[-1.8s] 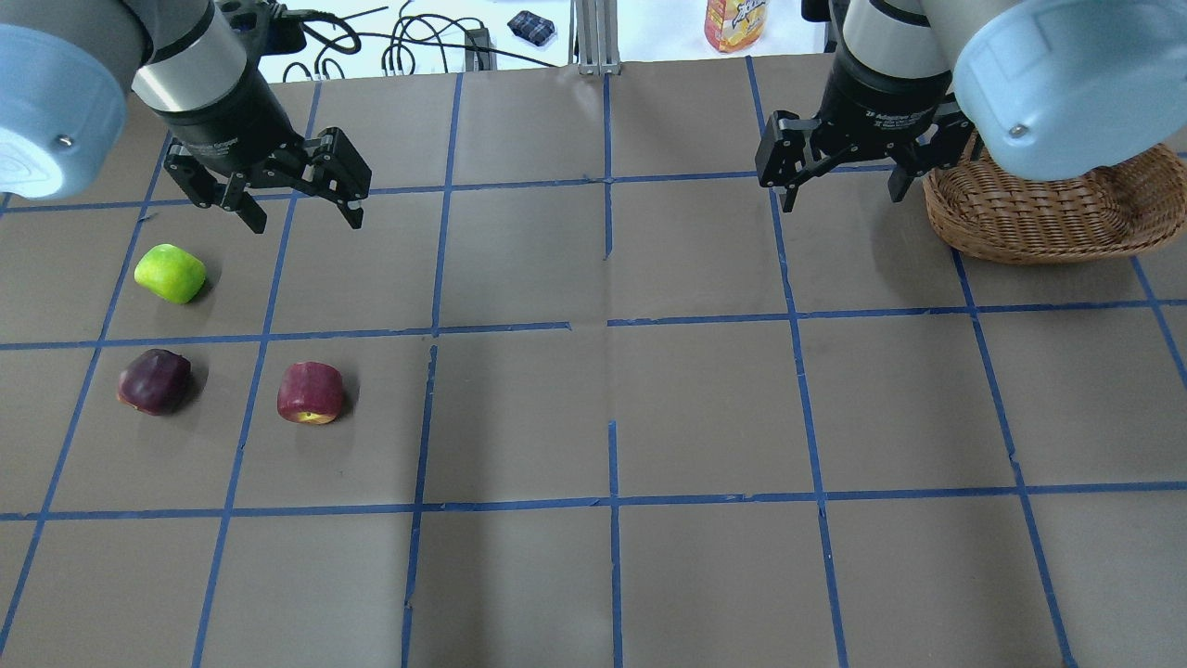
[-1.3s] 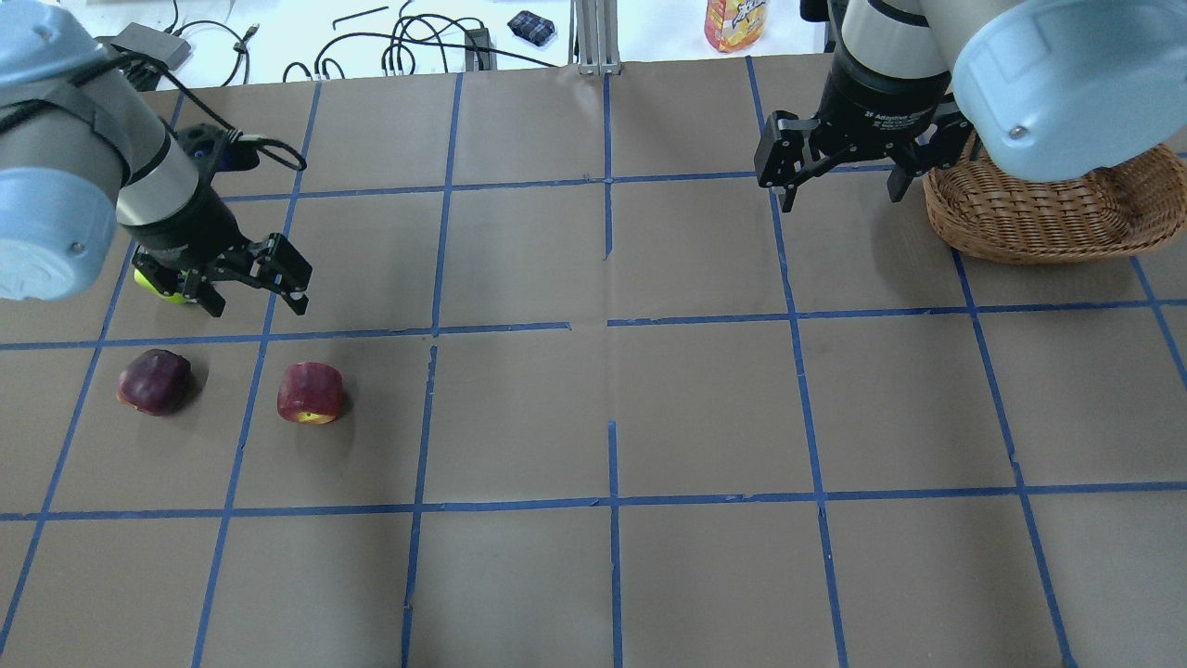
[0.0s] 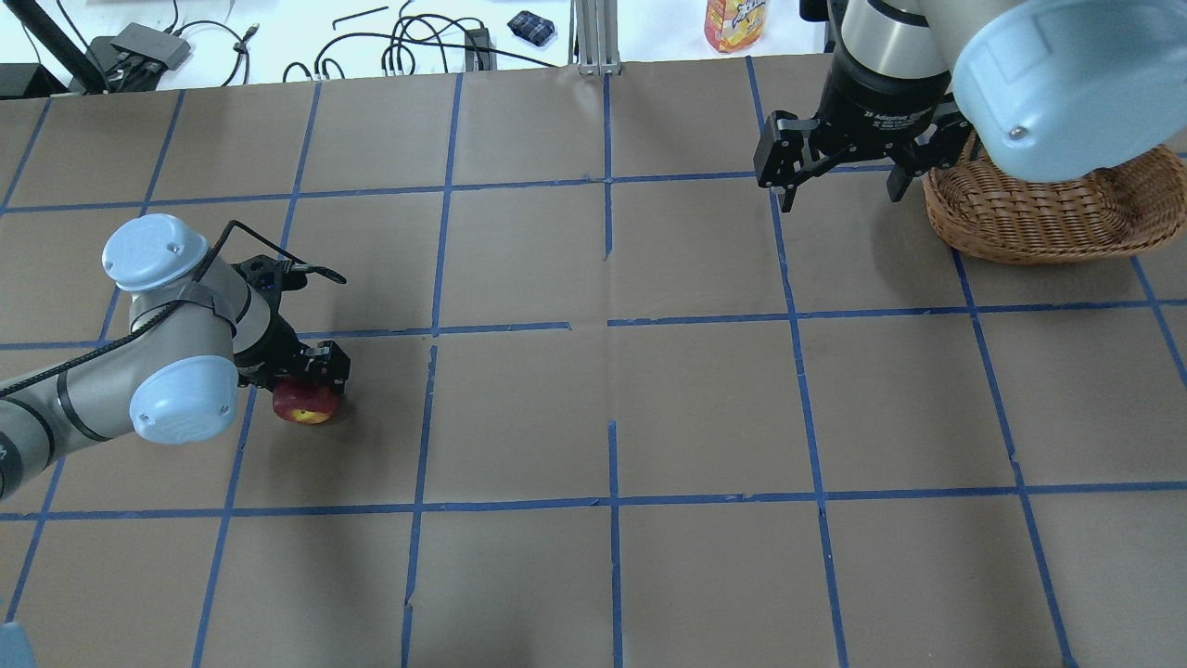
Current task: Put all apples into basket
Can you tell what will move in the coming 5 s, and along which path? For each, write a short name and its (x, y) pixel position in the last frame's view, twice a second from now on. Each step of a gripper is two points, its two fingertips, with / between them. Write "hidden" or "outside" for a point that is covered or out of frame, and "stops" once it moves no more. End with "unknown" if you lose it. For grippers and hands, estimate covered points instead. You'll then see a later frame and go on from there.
red apple: (308, 393) (345, 348) (467, 314) (558, 318) (600, 330) (610, 330) stops
robot's left gripper: (285, 389)/(343, 386) (322, 340)/(374, 337) (459, 305)/(512, 301) (539, 313)/(590, 305) (575, 327)/(630, 317) (569, 319)/(634, 309) (443, 303)/(511, 305) (236, 309)/(308, 320) (110, 355)/(174, 364) (105, 386)/(164, 392) (127, 393)/(175, 398)
robot's right gripper: (787, 204)/(887, 195) (787, 204)/(886, 195) (786, 205)/(886, 196) (787, 205)/(886, 196) (787, 205)/(886, 195) (788, 209)/(888, 199) (757, 222)/(852, 213) (637, 251)/(714, 242) (581, 299)/(650, 289) (586, 326)/(651, 316) (588, 336)/(649, 324)

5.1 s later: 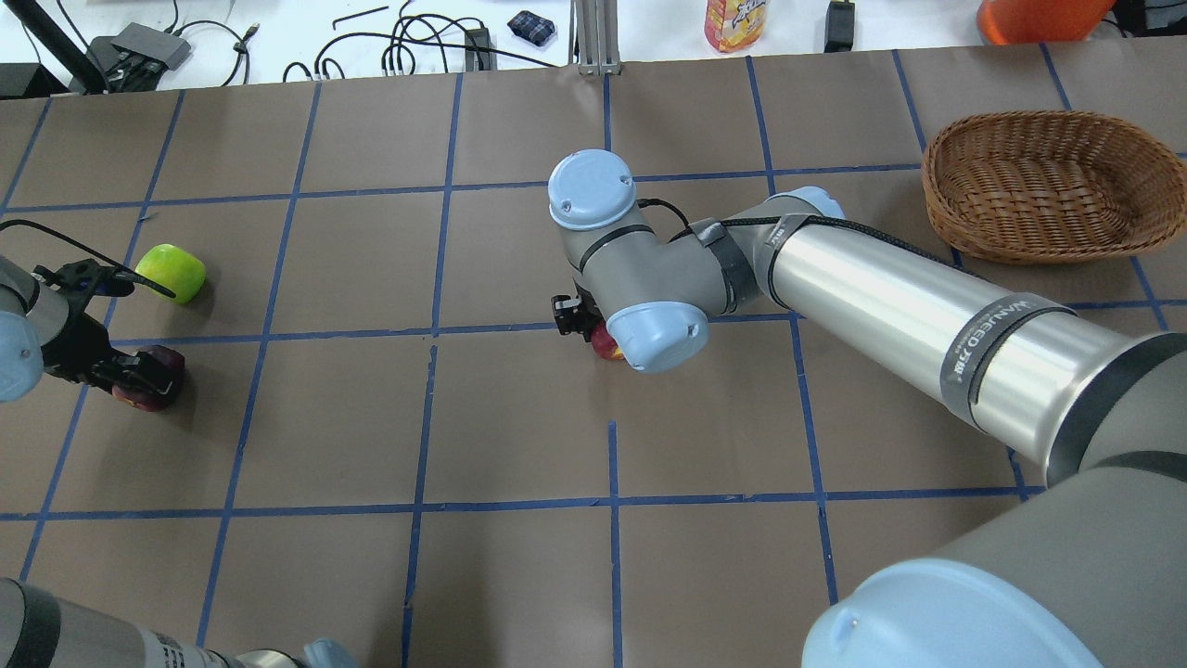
red apple: (616, 330) (718, 228) (954, 175) (1056, 166) (1104, 170) (1137, 157) (1116, 187) (1089, 208) (1081, 193) (1073, 174) (1066, 154)
dark purple apple: (148, 377) (170, 342) (343, 305) (492, 313) (626, 336) (659, 347) stops
robot's left gripper: (127, 391)/(174, 396) (140, 359)/(191, 361) (313, 314)/(368, 311) (536, 326)/(593, 313) (629, 353)/(683, 340) (616, 340)/(682, 328) (487, 252)/(558, 245) (274, 244)/(338, 255) (175, 240)/(225, 265) (131, 250)/(178, 278) (143, 256)/(189, 280)
robot's right gripper: (589, 334)/(649, 323) (669, 243)/(727, 238) (934, 168)/(999, 169) (1035, 143)/(1085, 142) (1080, 169)/(1124, 164) (1114, 158)/(1161, 148) (1110, 157)/(1165, 147) (996, 133)/(1047, 119) (821, 131)/(879, 118) (667, 189)/(736, 184) (616, 258)/(687, 255)

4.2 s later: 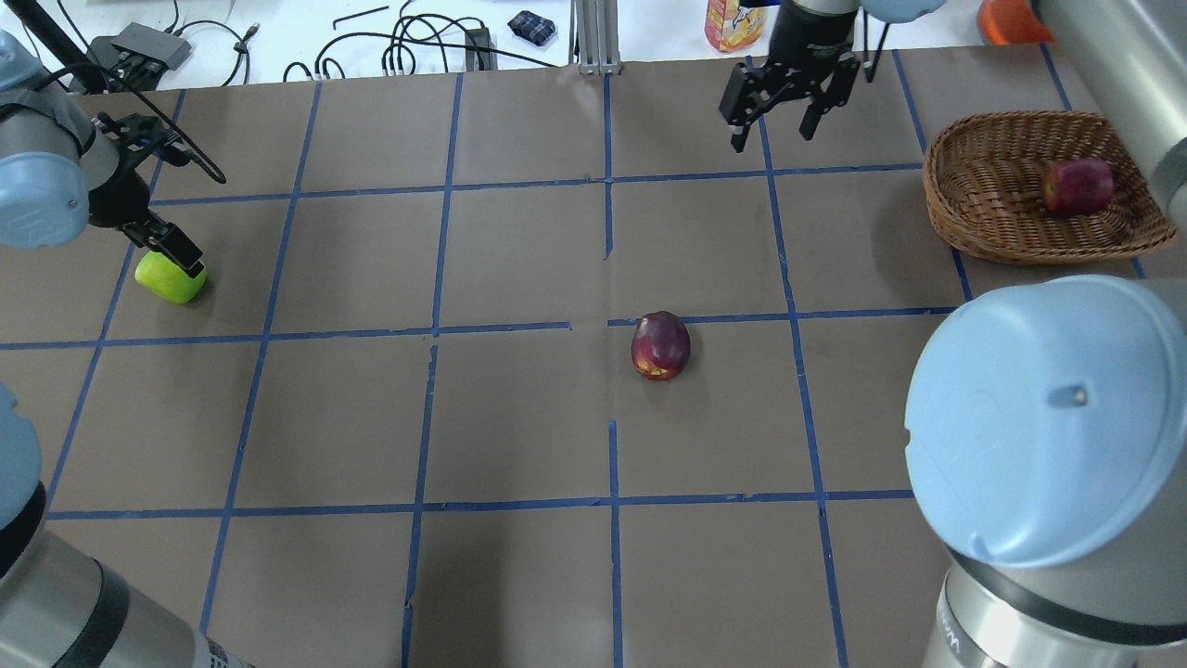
red apple: (1078, 186) (1070, 165) (1063, 150) (1059, 150) (1059, 150) (1059, 150) hidden (1059, 150) (1061, 152) stops
dark purple apple: (660, 345) (660, 345) (660, 345) (660, 345) (663, 348) (700, 316) (793, 247) (937, 188) (989, 172) (995, 176) (1000, 180)
green apple: (169, 273) (168, 272) (164, 269) (158, 263) (189, 255) (283, 265) (412, 280) (565, 305) (628, 320) (646, 329) (663, 337)
robot's left gripper: (147, 244)/(196, 272) (135, 253)/(181, 280) (146, 258)/(193, 281) (142, 258)/(185, 276) (181, 251)/(228, 263) (255, 260)/(310, 265) (390, 277)/(449, 274) (552, 306)/(611, 288) (631, 344)/(686, 324) (600, 312)/(663, 288) (460, 237)/(531, 221)
robot's right gripper: (736, 150)/(800, 140) (640, 224)/(711, 221) (609, 282)/(679, 277) (624, 319)/(691, 312) (633, 349)/(696, 342) (645, 340)/(700, 333) (758, 241)/(814, 229) (909, 180)/(960, 159) (996, 186)/(1041, 161) (1013, 194)/(1067, 167) (924, 174)/(984, 151)

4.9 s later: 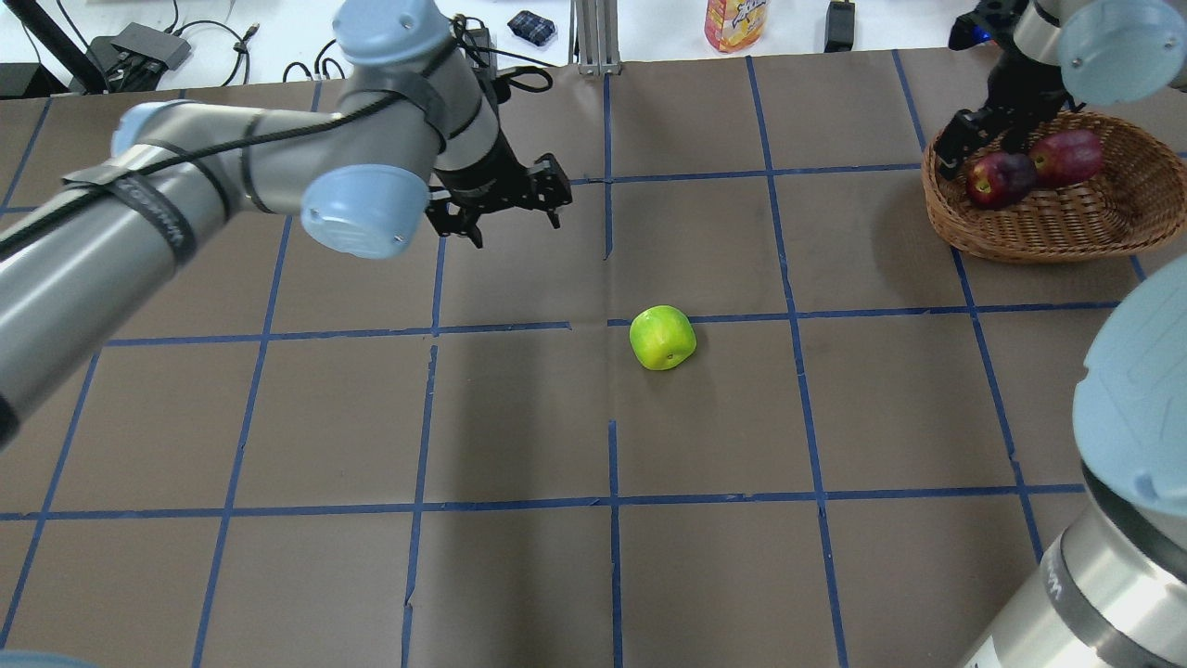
green apple: (662, 338) (671, 335) (675, 334) (675, 334) (697, 311) (733, 273) (812, 224) (969, 156) (1058, 168) (1066, 194) (1064, 204)
robot's left gripper: (484, 242)/(553, 223) (316, 208)/(397, 207) (298, 214)/(384, 214) (296, 217)/(382, 215) (292, 212)/(379, 210) (288, 202)/(377, 200) (300, 214)/(386, 213) (289, 200)/(379, 198) (282, 191)/(375, 189) (275, 183)/(371, 180) (272, 178)/(369, 173)
robot's right gripper: (946, 175)/(1004, 151) (750, 200)/(820, 186) (647, 269)/(717, 263) (627, 315)/(692, 302) (651, 340)/(714, 321) (669, 331)/(724, 311) (782, 221)/(843, 204) (929, 167)/(987, 145) (1035, 175)/(1090, 157) (1034, 177)/(1092, 160) (1036, 150)/(1095, 132)

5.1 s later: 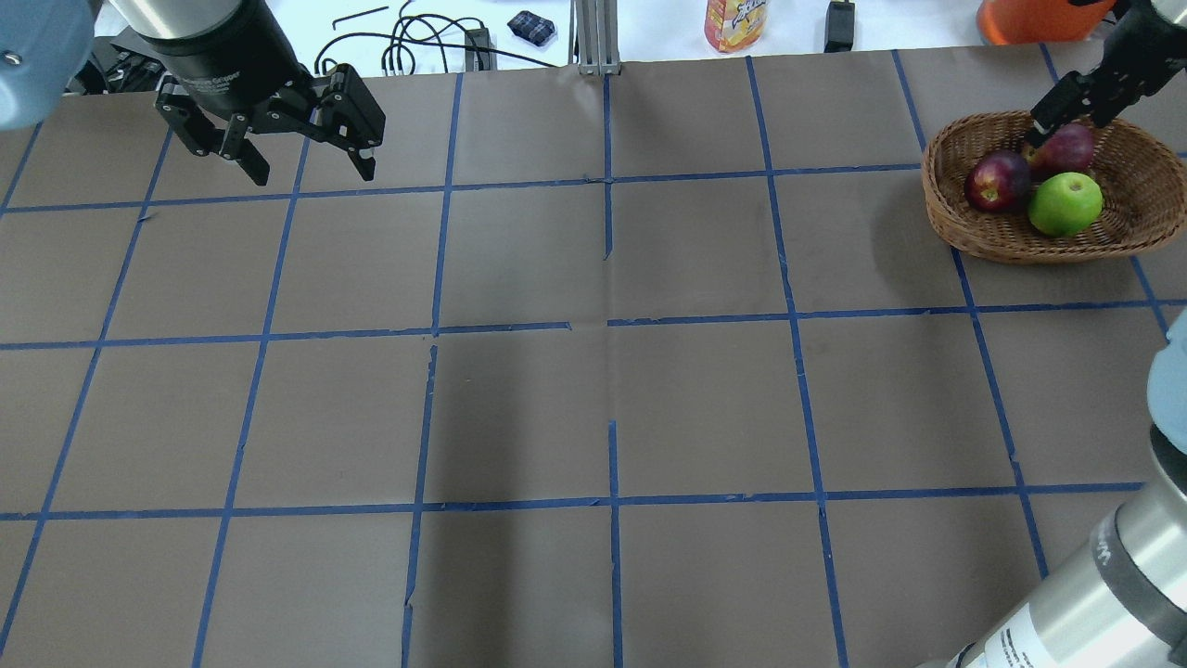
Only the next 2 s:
robot's right gripper: (1034, 141)/(1095, 122) (947, 109)/(1023, 96) (767, 121)/(858, 116) (749, 195)/(848, 188) (796, 212)/(897, 197)

